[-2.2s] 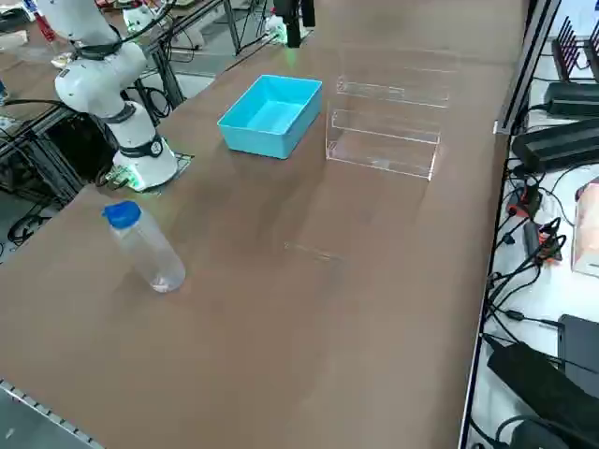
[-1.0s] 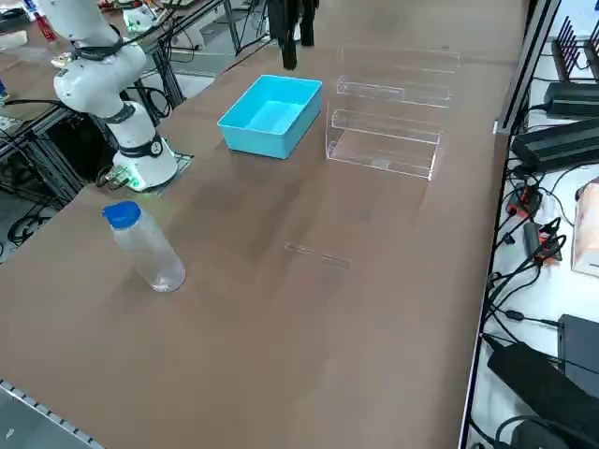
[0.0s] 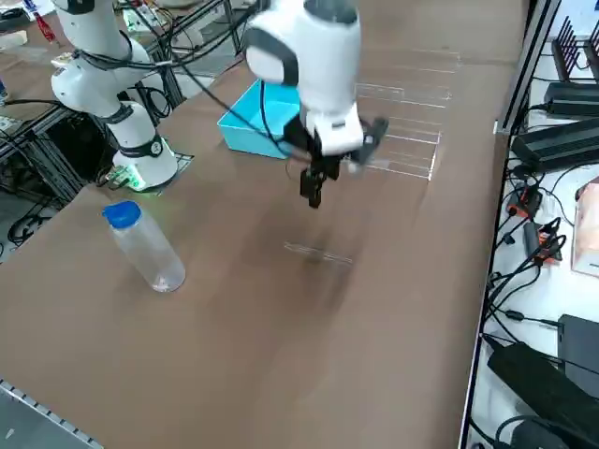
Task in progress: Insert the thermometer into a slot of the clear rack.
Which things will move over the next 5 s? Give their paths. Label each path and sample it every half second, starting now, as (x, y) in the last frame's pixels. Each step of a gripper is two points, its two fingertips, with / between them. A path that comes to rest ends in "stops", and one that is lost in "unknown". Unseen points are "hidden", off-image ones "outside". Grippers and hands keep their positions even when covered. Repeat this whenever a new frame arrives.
gripper: (313, 208)/(333, 180) (316, 240)/(334, 213) (318, 255)/(334, 229) (317, 264)/(331, 239) (319, 267)/(332, 243) (320, 267)/(333, 244) (320, 267)/(332, 246) (319, 267)/(330, 247) (319, 266)/(329, 248) (322, 263)/(327, 253) (324, 261)/(327, 254)

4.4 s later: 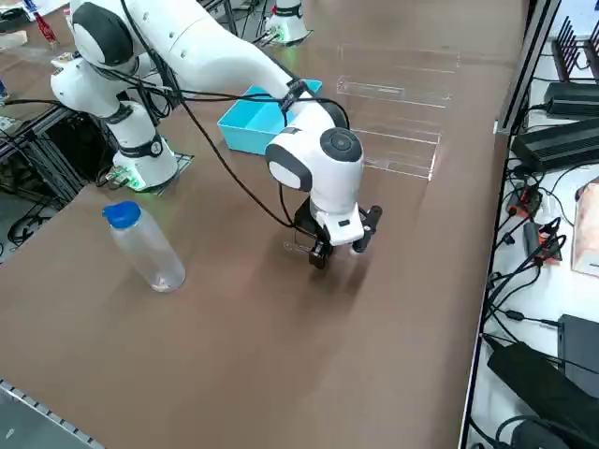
clear glass thermometer: (318, 254) (321, 252) (326, 233) (335, 196) (344, 168) (353, 142) (362, 117) (370, 118) (377, 119) (381, 116) (383, 115)
gripper: (321, 265)/(328, 251) (323, 261)/(326, 255) (331, 250)/(334, 244) (338, 205)/(342, 199) (349, 163)/(352, 157) (359, 137)/(362, 131) (366, 123)/(369, 116) (372, 126)/(376, 120) (379, 125)/(382, 118) (384, 122)/(387, 116) (386, 121)/(389, 115)

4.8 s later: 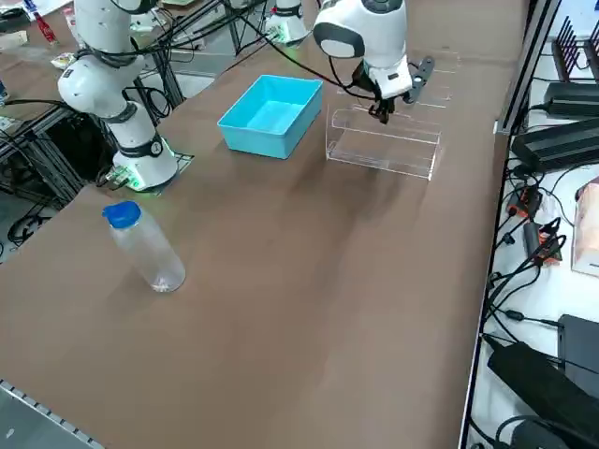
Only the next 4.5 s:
gripper: (386, 120)/(389, 114) (386, 122)/(389, 116) (387, 123)/(390, 117) (386, 125)/(390, 119) (385, 126)/(391, 115) (382, 130)/(395, 107) (381, 136)/(394, 110) (372, 118)/(385, 94) (335, 80)/(350, 58) (292, 55)/(308, 34)

